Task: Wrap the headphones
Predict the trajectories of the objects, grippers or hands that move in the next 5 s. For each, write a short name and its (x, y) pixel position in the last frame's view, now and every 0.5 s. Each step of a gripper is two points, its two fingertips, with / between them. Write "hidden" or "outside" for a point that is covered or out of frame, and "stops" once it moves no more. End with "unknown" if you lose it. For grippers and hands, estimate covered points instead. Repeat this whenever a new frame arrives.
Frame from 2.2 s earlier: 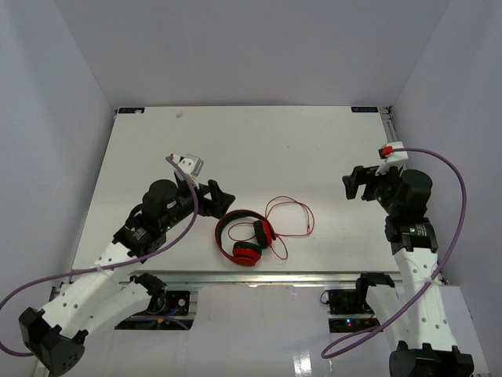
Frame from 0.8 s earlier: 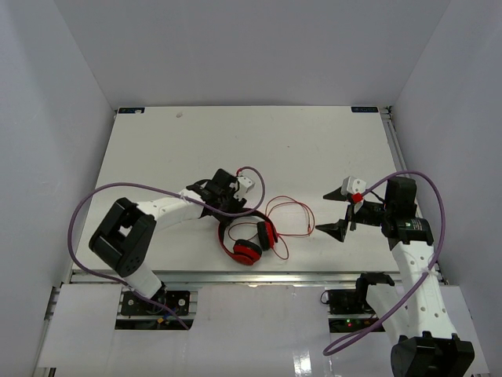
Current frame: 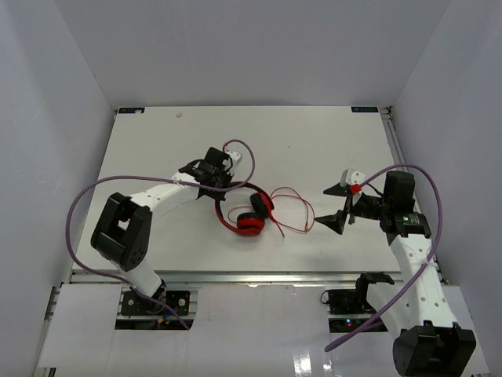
red and black headphones: (245, 209) (240, 157) (242, 127) (231, 91) (198, 50) (180, 40) (212, 93) (252, 164) (254, 169) (259, 150) (268, 116)
thin red headphone cable: (283, 210) (284, 202) (283, 195) (279, 173) (265, 148) (251, 149) (261, 165) (281, 177) (285, 169) stops
robot's left gripper: (220, 194)/(222, 195) (209, 125)/(211, 125) (209, 123)/(212, 124) (196, 89)/(198, 88) (173, 67)/(175, 66) (150, 60)/(151, 58) (197, 91)/(199, 90) (219, 162)/(221, 163) (232, 161)/(234, 162) (229, 133)/(231, 134) (241, 101)/(243, 101)
robot's right gripper: (314, 218)/(322, 192) (280, 180)/(285, 155) (256, 170)/(258, 147) (247, 177)/(246, 165) (246, 194)/(243, 183) (253, 205)/(253, 202) (256, 165)/(256, 164) (292, 109)/(293, 108) (300, 114)/(300, 113) (290, 149)/(290, 148) (273, 154)/(274, 153)

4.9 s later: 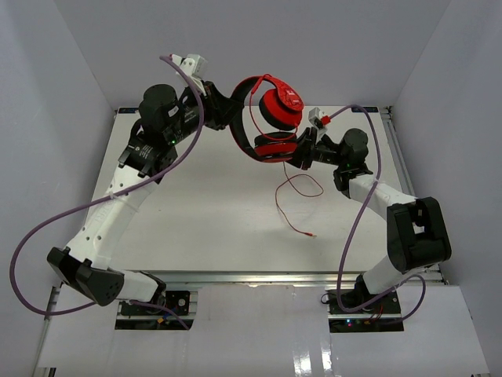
red and black headphones: (268, 119) (268, 98) (261, 78) (246, 48) (198, 26) (191, 35) (197, 48) (230, 98) (230, 85) (235, 80) (254, 104)
thin red headphone cable: (286, 167) (288, 169) (286, 162) (281, 147) (243, 150) (234, 151) (235, 141) (249, 121) (253, 122) (256, 129) (259, 141)
robot's left gripper: (241, 103)/(243, 103) (239, 81)/(241, 81) (240, 78)/(242, 78) (220, 59)/(223, 58) (169, 48)/(171, 47) (161, 54)/(163, 52) (161, 63)/(163, 62) (205, 111)/(207, 111) (188, 91)/(190, 90) (212, 92)/(214, 91) (227, 103)/(229, 103)
robot's right gripper: (275, 154)/(275, 153) (271, 157)/(271, 157) (267, 164)/(267, 154) (258, 190)/(257, 179) (254, 221)/(253, 207) (251, 226)/(250, 224) (250, 166)/(250, 166) (261, 123)/(261, 122) (276, 131)/(276, 130) (270, 119)/(270, 118) (271, 121)/(271, 119)

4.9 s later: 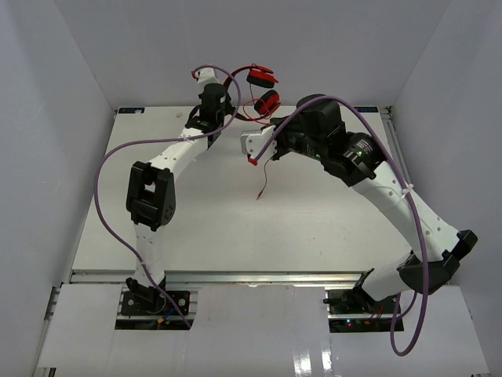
red and black headphones: (253, 93) (256, 137) (247, 115) (242, 98) (256, 116) (254, 123) (244, 124) (242, 130) (253, 135) (224, 120) (234, 141)
thin red headphone cable: (257, 133) (263, 163) (255, 160) (250, 159) (255, 145) (271, 161) (290, 176) (288, 175) (272, 185) (239, 193) (251, 178)
robot's left gripper: (225, 99)/(227, 99) (232, 125)/(234, 126) (224, 116)/(226, 116) (223, 118)/(224, 117) (233, 130)/(234, 129) (229, 130)/(231, 130) (222, 128)/(223, 128) (219, 131)/(221, 131) (230, 131)/(231, 131) (200, 120)/(202, 120) (219, 134)/(220, 135)
robot's right gripper: (271, 122)/(270, 121) (282, 115)/(282, 113) (265, 145)/(265, 144) (264, 149)/(264, 148) (269, 129)/(269, 128) (285, 137)/(285, 136) (308, 175)/(307, 174) (308, 175)/(308, 175) (290, 189)/(289, 189) (260, 236)/(259, 235) (255, 193)/(254, 191)

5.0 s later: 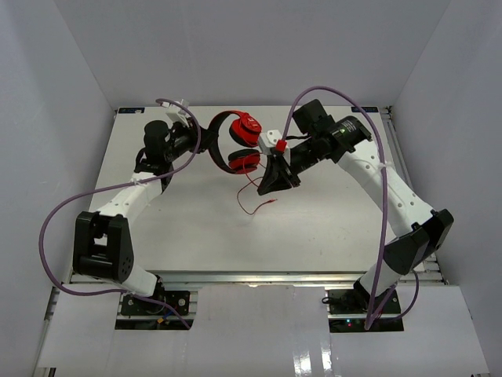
red and black headphones: (236, 142) (209, 123) (182, 113) (166, 91) (166, 85) (166, 81) (163, 64) (157, 30) (155, 40) (200, 79) (237, 123)
thin red headphone cable: (251, 178) (249, 180) (236, 178) (229, 173) (227, 171) (226, 170) (223, 159) (206, 151) (206, 156) (231, 155) (267, 152)
robot's left gripper: (217, 134)/(218, 134) (190, 127)/(191, 126) (148, 121)/(150, 120) (128, 100)/(131, 99) (132, 95)/(134, 94) (131, 90)/(133, 89) (130, 76)/(132, 74) (125, 46)/(127, 44) (109, 37)/(111, 35) (156, 86)/(158, 85) (219, 125)/(221, 125)
robot's right gripper: (257, 194)/(256, 192) (255, 209)/(254, 207) (266, 214)/(265, 208) (248, 197)/(251, 177) (231, 170)/(231, 151) (215, 150)/(219, 133) (203, 194)/(203, 180) (218, 256)/(212, 246) (232, 266)/(232, 265) (246, 174)/(246, 173) (269, 107)/(269, 107)

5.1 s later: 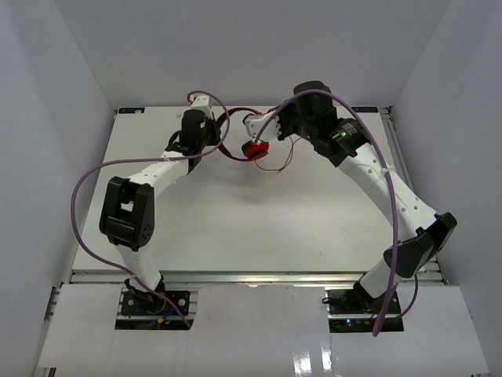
red and black headphones: (244, 134) (241, 126) (240, 123) (238, 122) (236, 120) (236, 122) (233, 126) (227, 129) (227, 130) (226, 137) (231, 143)
thin red headphone cable: (276, 152) (279, 149) (279, 152) (271, 162) (253, 164) (247, 167) (252, 163) (239, 151) (229, 153) (258, 150) (250, 145)
robot's left gripper: (217, 130)/(219, 130) (213, 108)/(215, 107) (215, 117)/(217, 117) (211, 116)/(213, 116) (210, 116)/(212, 116) (211, 118)/(213, 117) (203, 124)/(205, 124) (202, 127)/(203, 127) (201, 128)/(203, 128) (202, 138)/(204, 138) (209, 140)/(211, 140)
robot's right gripper: (285, 103)/(285, 102) (264, 161)/(264, 161) (289, 123)/(289, 123) (278, 132)/(278, 132) (251, 162)/(251, 162) (251, 175)/(251, 174) (263, 127)/(263, 126) (224, 129)/(223, 129) (232, 129)/(232, 128) (273, 100)/(273, 100) (240, 103)/(240, 102)

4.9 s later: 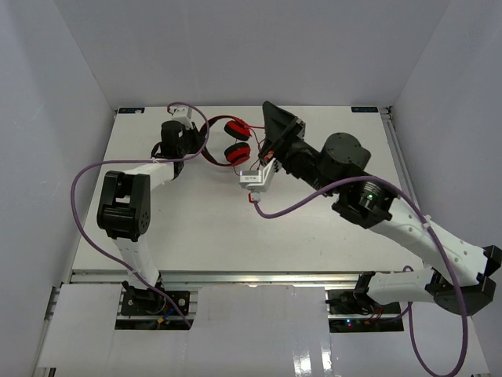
red and black headphones: (227, 141) (246, 153) (258, 144) (255, 133) (271, 181) (264, 184) (240, 182) (234, 182) (227, 176) (222, 160) (217, 133)
thin red headphone cable: (255, 148) (232, 136) (239, 139) (239, 143) (249, 131) (260, 137) (253, 136) (256, 154) (257, 158) (253, 156) (245, 154)
robot's left gripper: (204, 139)/(205, 139) (225, 146)/(226, 146) (239, 138)/(241, 138) (256, 131)/(257, 131) (255, 171)/(256, 171) (248, 165)/(249, 166) (225, 167)/(226, 168) (223, 168)/(224, 169) (215, 165)/(216, 166) (204, 149)/(205, 150) (191, 132)/(192, 132)
robot's right gripper: (262, 104)/(262, 103) (228, 74)/(228, 74) (220, 72)/(220, 72) (212, 82)/(212, 81) (245, 47)/(245, 46) (268, 52)/(267, 52) (296, 54)/(296, 53) (309, 84)/(308, 83) (305, 111)/(306, 107) (306, 134)/(306, 133) (274, 178)/(274, 177)

